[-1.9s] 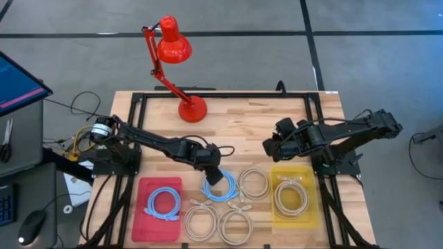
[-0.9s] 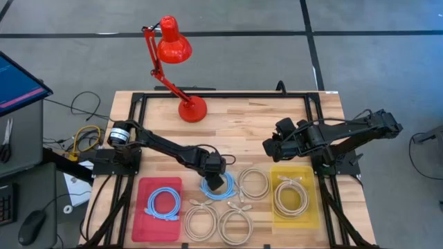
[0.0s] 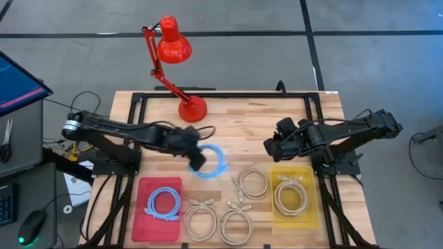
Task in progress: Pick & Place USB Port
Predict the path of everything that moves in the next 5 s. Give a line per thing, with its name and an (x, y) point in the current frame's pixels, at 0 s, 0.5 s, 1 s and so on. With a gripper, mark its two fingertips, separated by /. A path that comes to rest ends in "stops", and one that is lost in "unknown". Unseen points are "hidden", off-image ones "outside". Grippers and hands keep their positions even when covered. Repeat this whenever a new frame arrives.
coiled blue cable: (208, 162) (189, 181) (170, 200) (159, 214) stops
robot's left gripper: (200, 150)/(201, 150) (168, 176)/(169, 177) (154, 195)/(154, 195) (153, 200)/(153, 201) (149, 203)/(149, 203) (148, 200)/(150, 202) (144, 201)/(149, 207) (164, 180)/(168, 183) (187, 169)/(190, 172) (192, 161)/(195, 164) (192, 159)/(195, 163)
robot's right gripper: (274, 132)/(279, 129) (275, 127)/(280, 125) (276, 126)/(280, 124) (276, 129)/(281, 127) (276, 130)/(281, 128) (276, 130)/(281, 128) (277, 129)/(281, 126) (277, 129)/(281, 127) (269, 152)/(272, 148) (261, 167)/(262, 157) (256, 177)/(257, 167)

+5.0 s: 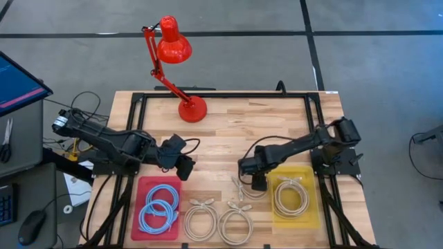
coiled beige cable: (253, 183) (252, 181) (249, 167) (257, 167) (273, 177) (289, 186) (296, 190) stops
robot's right gripper: (256, 177)/(257, 167) (255, 169)/(255, 167) (248, 157)/(248, 157) (272, 146)/(272, 145) (294, 159)/(294, 159) (300, 179)/(300, 179) (306, 180)/(307, 180) (301, 185)/(306, 179) (295, 184)/(299, 177) (279, 174)/(281, 169) (269, 167)/(271, 162)

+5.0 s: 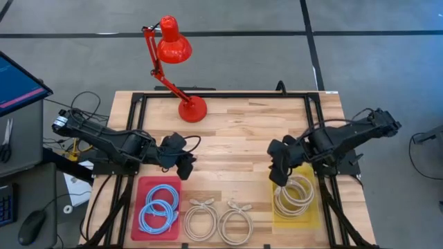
robot's right gripper: (269, 167)/(271, 162) (259, 162)/(261, 156) (255, 157)/(257, 152) (256, 173)/(259, 169) (249, 186)/(251, 182) (247, 207)/(247, 203) (248, 227)/(250, 224) (240, 217)/(242, 215) (245, 204)/(248, 201) (244, 222)/(247, 218) (244, 219)/(247, 216)

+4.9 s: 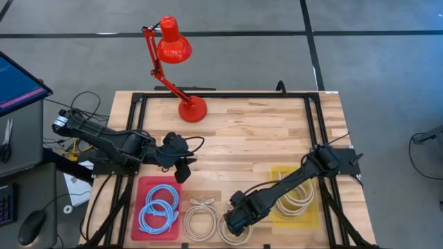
coiled beige cable: (235, 225) (235, 225) (235, 225) (236, 225) (238, 227) (236, 218) (235, 208) (241, 207) (250, 204) (282, 192) (295, 190)
robot's right gripper: (245, 220)/(248, 216) (243, 217)/(246, 214) (244, 215)/(247, 213) (244, 218)/(247, 215) (246, 216)/(246, 216) (246, 203)/(246, 202) (244, 191)/(244, 191) (252, 192)/(252, 192) (258, 190)/(258, 190) (289, 180)/(289, 180) (307, 179)/(307, 179)

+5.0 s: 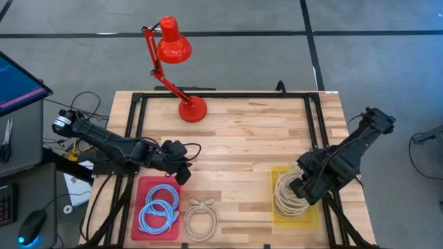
robot's left gripper: (190, 160)/(192, 164) (190, 160)/(192, 164) (190, 160)/(192, 164) (190, 160)/(192, 164) (191, 160)/(193, 164) (193, 161)/(195, 164) (198, 172)/(198, 173) (194, 185)/(194, 185) (196, 193)/(196, 193) (196, 199)/(196, 200) (201, 200)/(200, 209)
robot's right gripper: (307, 179)/(307, 179) (309, 176)/(309, 176) (307, 176)/(307, 176) (308, 177)/(311, 175) (283, 196)/(285, 193) (257, 187)/(257, 183) (251, 176)/(252, 172) (254, 171)/(255, 167) (256, 172)/(257, 170) stops

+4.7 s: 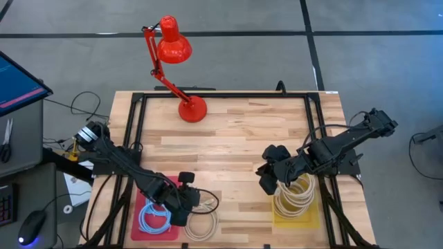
coiled beige cable: (201, 221) (201, 221) (201, 221) (201, 223) (203, 219) (201, 208) (200, 198) (198, 187) (204, 182) (210, 178) (214, 176)
robot's left gripper: (196, 199)/(195, 203) (202, 201)/(200, 210) (202, 202)/(201, 211) (202, 204)/(202, 213) (204, 204)/(204, 206) (200, 174)/(201, 177) (179, 177)/(179, 180) (197, 169)/(198, 172) (208, 160)/(209, 163) (214, 157)/(215, 160) (214, 157)/(215, 160)
robot's right gripper: (256, 173)/(258, 170) (256, 173)/(258, 170) (256, 173)/(258, 170) (256, 173)/(258, 170) (256, 173)/(258, 170) (255, 169)/(257, 167) (255, 169)/(257, 167) (243, 171)/(245, 169) (235, 168)/(239, 164) (217, 183)/(218, 178) (215, 179)/(214, 179)

